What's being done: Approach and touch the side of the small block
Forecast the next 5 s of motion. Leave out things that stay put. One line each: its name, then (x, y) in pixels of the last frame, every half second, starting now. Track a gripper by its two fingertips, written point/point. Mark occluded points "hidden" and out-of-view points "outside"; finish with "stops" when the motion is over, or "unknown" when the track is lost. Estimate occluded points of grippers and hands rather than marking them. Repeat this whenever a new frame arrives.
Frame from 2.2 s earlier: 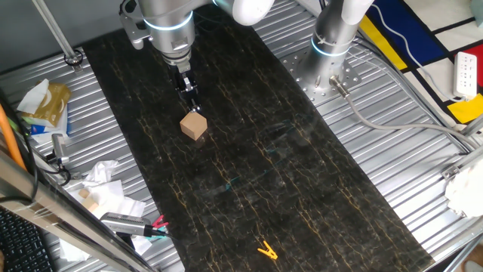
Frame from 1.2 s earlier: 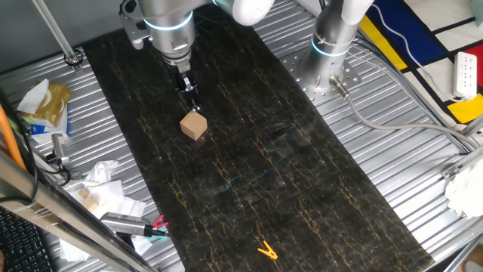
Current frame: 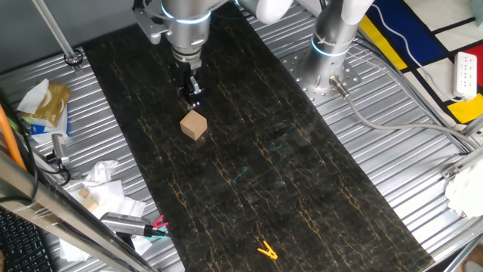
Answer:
gripper: (189, 106)/(182, 97) (189, 106)/(183, 97) (189, 106)/(183, 97) (190, 105)/(187, 100) (193, 112)/(186, 103) (196, 122)/(184, 102) (198, 124)/(185, 104) (199, 127)/(186, 107) (201, 130)/(188, 110) stops

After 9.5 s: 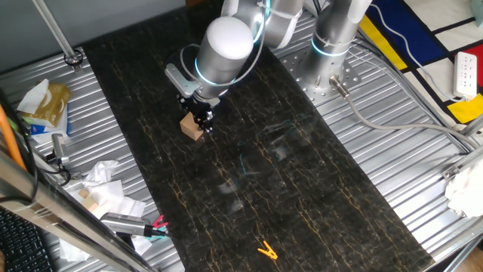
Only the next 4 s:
gripper: (199, 129)/(184, 110) (198, 128)/(182, 110) (197, 128)/(180, 110) (196, 129)/(180, 110) (198, 129)/(180, 106) (196, 125)/(183, 106) (198, 122)/(186, 103) (198, 116)/(189, 102) (200, 113)/(191, 99)

